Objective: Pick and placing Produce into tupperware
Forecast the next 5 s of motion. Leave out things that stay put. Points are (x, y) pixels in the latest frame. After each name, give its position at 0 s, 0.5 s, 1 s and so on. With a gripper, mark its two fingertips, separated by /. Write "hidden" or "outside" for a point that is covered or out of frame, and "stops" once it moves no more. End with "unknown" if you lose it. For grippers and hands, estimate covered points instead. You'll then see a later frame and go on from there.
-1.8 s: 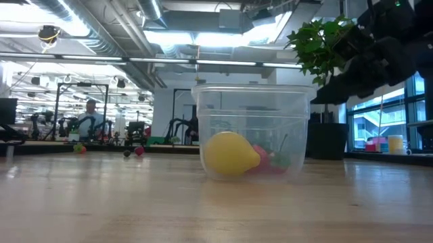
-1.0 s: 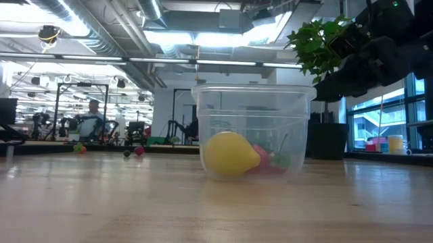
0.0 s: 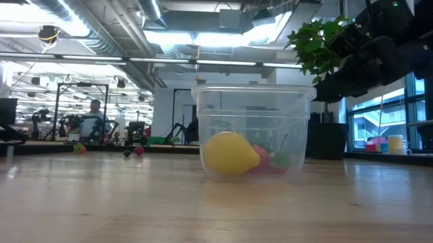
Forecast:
yellow lemon: hidden hidden hidden hidden (69, 83) (193, 51) (229, 67) (238, 104) (246, 141) (249, 149) (251, 149)
robot's left gripper: outside outside outside outside (78, 99)/(69, 62) (213, 68)/(207, 52) (240, 82)/(238, 75) (253, 120)/(253, 115) (255, 122)/(255, 116) (252, 105)/(251, 97) (193, 65)/(197, 61)

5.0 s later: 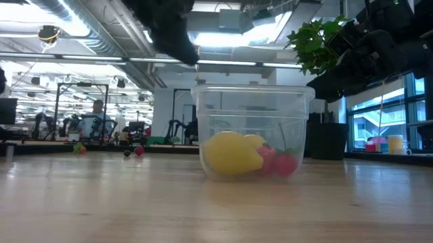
round red berry: (139, 151) (139, 151) (139, 151) (139, 151) (139, 151) (139, 151) (139, 148) (153, 127) (188, 88) (221, 68) (243, 78)
robot's left gripper: (193, 65)/(197, 61) (155, 97)/(161, 98) (147, 128)/(153, 131) (139, 145)/(144, 150) (137, 150)/(141, 154) (138, 152)/(141, 154) (139, 153)/(141, 154) (149, 136)/(150, 135) (199, 84)/(197, 79) (230, 67)/(226, 64) (245, 87)/(242, 86)

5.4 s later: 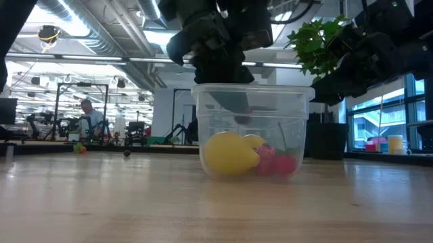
round red berry: (243, 115) (243, 115) (242, 123) (241, 128) hidden hidden hidden hidden hidden hidden hidden
robot's left gripper: (247, 122)/(244, 121) (247, 123)/(244, 122) (246, 123)/(244, 122) (248, 122)/(241, 120) (201, 62)/(194, 56) (166, 70)/(163, 66) (164, 89)/(164, 87) (162, 105)/(161, 103) (142, 126)/(145, 127) (130, 134)/(134, 135) (129, 134)/(133, 135)

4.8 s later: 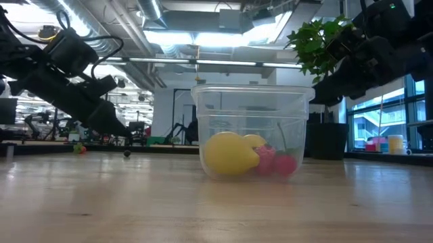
robot's left gripper: (129, 134)/(133, 135) (131, 134)/(134, 135) (134, 131)/(136, 132) (131, 137)/(134, 137) (135, 139)/(138, 140) (132, 151)/(135, 153) (130, 158)/(132, 159) (129, 160)/(131, 161) (131, 158)/(132, 159) (148, 148)/(149, 148) (191, 107)/(191, 105)

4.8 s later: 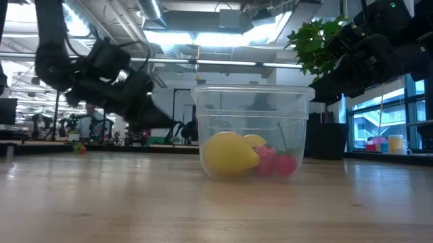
robot's left gripper: (175, 126)/(176, 124) (223, 76)/(223, 73) (252, 75)/(252, 72) (255, 111)/(255, 109) (243, 123)/(243, 121) (243, 123)/(244, 121) (244, 123)/(243, 121) (244, 122)/(243, 119) (212, 78)/(211, 73) (148, 71)/(153, 70) (114, 84)/(126, 87)

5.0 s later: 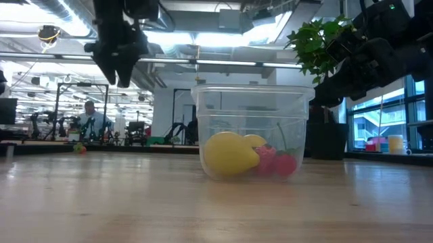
red fruit with green leaves: (80, 148) (80, 148) (80, 148) (80, 148) (80, 148) (80, 148) (81, 148) (83, 148) (83, 148) (93, 143) (133, 116)
robot's left gripper: (115, 83)/(127, 87) (91, 100)/(103, 106) (82, 124)/(98, 130) (79, 132)/(97, 137) (76, 145)/(94, 152) (76, 148)/(93, 155) (78, 152)/(92, 157) (75, 153)/(87, 157) (77, 154)/(85, 157) (81, 152)/(87, 154) (131, 125)/(136, 122)

